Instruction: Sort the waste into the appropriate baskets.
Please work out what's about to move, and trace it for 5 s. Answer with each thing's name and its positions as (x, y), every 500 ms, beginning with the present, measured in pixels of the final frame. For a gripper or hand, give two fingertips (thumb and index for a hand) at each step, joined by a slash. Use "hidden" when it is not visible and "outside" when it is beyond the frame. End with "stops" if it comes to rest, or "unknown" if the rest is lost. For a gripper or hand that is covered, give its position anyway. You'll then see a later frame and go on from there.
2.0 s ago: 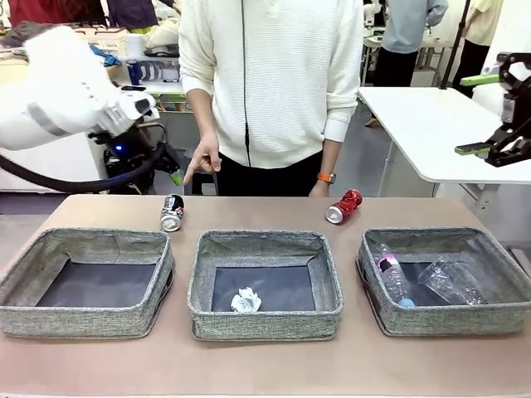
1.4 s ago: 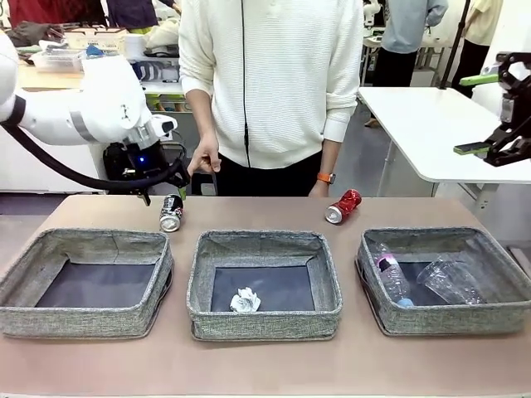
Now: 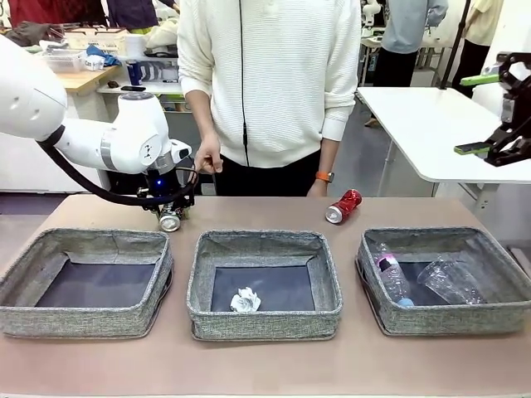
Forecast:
crushed black can: (172, 212) (172, 212) (159, 209) (124, 201) (90, 194) (118, 164) (146, 134) (177, 106) (222, 82) (267, 59) (276, 54)
hand on the left: (219, 172)/(197, 172) (219, 171)/(196, 172) (215, 176)/(194, 178) (206, 188)/(191, 195) (197, 201)/(187, 211) (201, 200)/(191, 211) (205, 200)/(195, 211) (209, 200)/(199, 211) (216, 200)/(205, 211) (223, 200)/(212, 211) (223, 200)/(213, 211)
hand on the right: (308, 199)/(314, 211) (307, 198)/(314, 210) (304, 198)/(311, 210) (298, 198)/(305, 209) (292, 197)/(299, 208) (295, 197)/(301, 208) (297, 197)/(303, 208) (301, 197)/(307, 208) (306, 198)/(312, 209) (312, 198)/(318, 210) (311, 198)/(319, 210)
robot's left gripper: (179, 217)/(171, 218) (177, 216)/(172, 216) (181, 214)/(167, 216) (159, 176)/(144, 179) (119, 194)/(101, 192) (117, 195)/(100, 193) (132, 175)/(108, 174) (216, 107)/(184, 109) (281, 78)/(249, 80) (293, 61)/(261, 63) (294, 62)/(262, 64)

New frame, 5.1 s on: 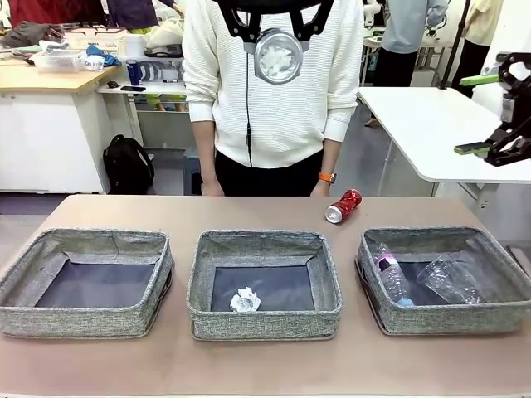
crushed black can: (276, 54) (276, 54) (276, 54) (276, 54) (276, 54) (276, 55) (234, 75) (129, 150) (60, 230) (56, 243) (92, 272)
hand on the left: (222, 200)/(212, 211) (222, 200)/(212, 211) (219, 189)/(209, 199) (194, 183)/(171, 193) (167, 199)/(127, 209) (169, 200)/(128, 210) (168, 201)/(128, 211) (168, 201)/(129, 211) (168, 201)/(129, 211) (168, 203)/(129, 213) (167, 204)/(130, 215)
robot's left gripper: (294, 62)/(262, 64) (294, 62)/(262, 64) (294, 62)/(262, 64) (294, 62)/(262, 64) (294, 62)/(262, 64) (294, 62)/(262, 64) (270, 80)/(242, 79) (142, 152)/(120, 149) (77, 240)/(53, 240) (82, 240)/(58, 242) (99, 230)/(68, 232)

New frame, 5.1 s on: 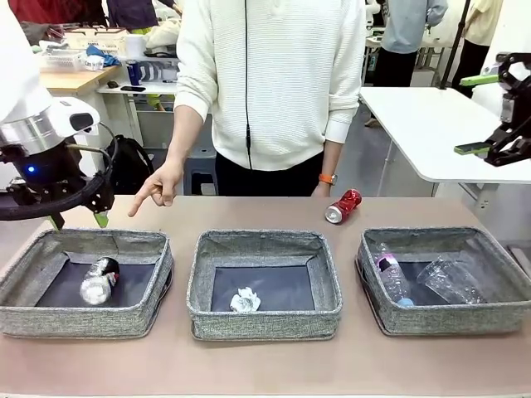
hand on the left: (167, 205)/(130, 216) (181, 197)/(155, 207) (188, 198)/(169, 209) (195, 200)/(183, 211) (207, 201)/(197, 211) (221, 201)/(211, 211) (224, 200)/(214, 211) (223, 200)/(213, 211) (222, 200)/(212, 211) stops
hand on the right: (312, 199)/(319, 211) (309, 199)/(315, 211) (302, 199)/(309, 211) (296, 199)/(302, 211) (300, 199)/(307, 211) (312, 200)/(319, 211) (307, 192)/(308, 201) (302, 175)/(312, 187) (301, 160)/(334, 180) stops
robot's left gripper: (102, 226)/(66, 229) (111, 215)/(61, 220) (125, 154)/(97, 181) (3, 46)/(30, 115) outside/(25, 119) stops
robot's right gripper: (458, 148)/(461, 86) (458, 148)/(461, 86) (458, 148)/(461, 86) (458, 148)/(461, 86) (458, 148)/(461, 86) (458, 148)/(461, 86) (458, 148)/(461, 86) (458, 148)/(461, 86) (458, 148)/(461, 86) (458, 148)/(461, 86) (407, 157)/(386, 113)

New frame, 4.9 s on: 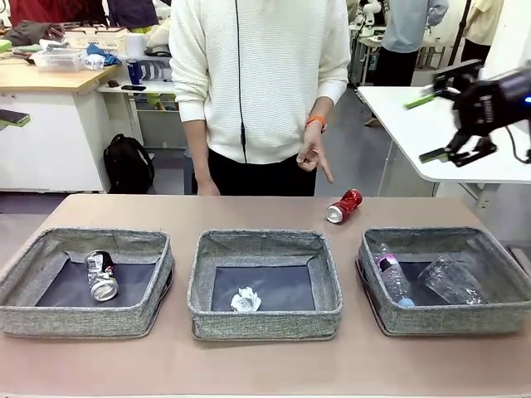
crushed red can: (344, 206) (344, 206) (344, 206) (344, 206) (344, 206) (344, 206) (344, 206) (344, 206) (346, 206) (347, 206) (359, 197)
hand on the right: (299, 162)/(332, 182) (298, 162)/(331, 183) (299, 163)/(331, 184) (299, 162)/(331, 184) (299, 162)/(331, 183) (297, 162)/(329, 183) (297, 162)/(328, 184) (297, 162)/(327, 184) (296, 162)/(327, 184) (296, 162)/(326, 183) (296, 169)/(321, 188)
robot's right gripper: (419, 157)/(404, 108) (387, 157)/(355, 129) (391, 157)/(360, 131) (383, 176)/(354, 155) (373, 185)/(346, 168) (368, 201)/(343, 187) (368, 207)/(343, 193) (360, 205)/(345, 198) (358, 205)/(347, 200) (356, 204)/(349, 201) (363, 195)/(355, 192)

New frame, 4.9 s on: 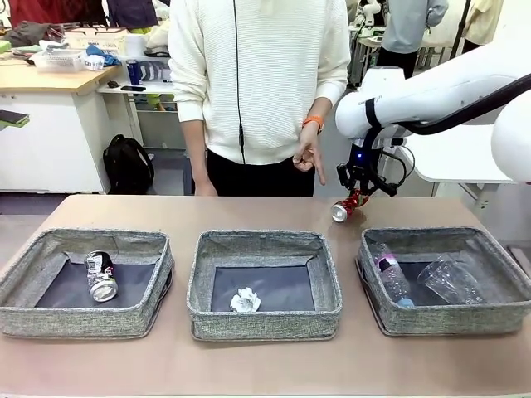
crushed red can: (350, 205) (393, 167) (405, 187) (389, 184) (315, 151) (287, 88) (303, 50) (302, 41) (297, 53) stops
hand on the left: (217, 199)/(206, 211) (209, 200)/(198, 211) (197, 201)/(188, 211) (196, 201)/(187, 211) (202, 201)/(193, 211) (217, 201)/(207, 211) (222, 201)/(212, 211) stops
hand on the right: (295, 163)/(324, 184) (300, 197)/(309, 202) (297, 196)/(304, 205) (298, 197)/(304, 207) (303, 197)/(309, 208) (311, 198)/(317, 210) stops
robot's right gripper: (359, 202)/(351, 198) (400, 164)/(389, 160) (408, 180)/(395, 176) (403, 187)/(391, 183) (312, 146)/(296, 142) (297, 82)/(278, 79) (315, 18)/(295, 16) (309, 42)/(290, 40) (301, 51)/(282, 50) stops

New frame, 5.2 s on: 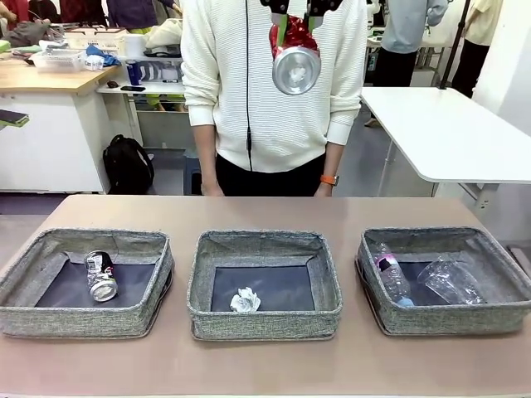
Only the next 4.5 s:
crushed red can: (295, 55) (295, 55) (295, 55) (295, 55) (274, 64) (194, 122) (123, 189) (103, 214) (102, 224) (109, 248)
hand on the left: (223, 201)/(213, 211) (204, 196)/(187, 209) (184, 191)/(160, 207) (177, 195)/(146, 210) stops
robot's left gripper: outside/(24, 118) outside/(24, 118) outside/(24, 118) outside/(24, 118) outside/(21, 127) outside outside stops
robot's right gripper: (302, 51)/(283, 50) (302, 51)/(283, 50) (302, 51)/(283, 50) (302, 51)/(283, 50) (296, 55)/(277, 53) (194, 112)/(175, 110) (123, 188)/(106, 190) (110, 202)/(94, 203) (104, 216)/(89, 217) (121, 217)/(75, 222)

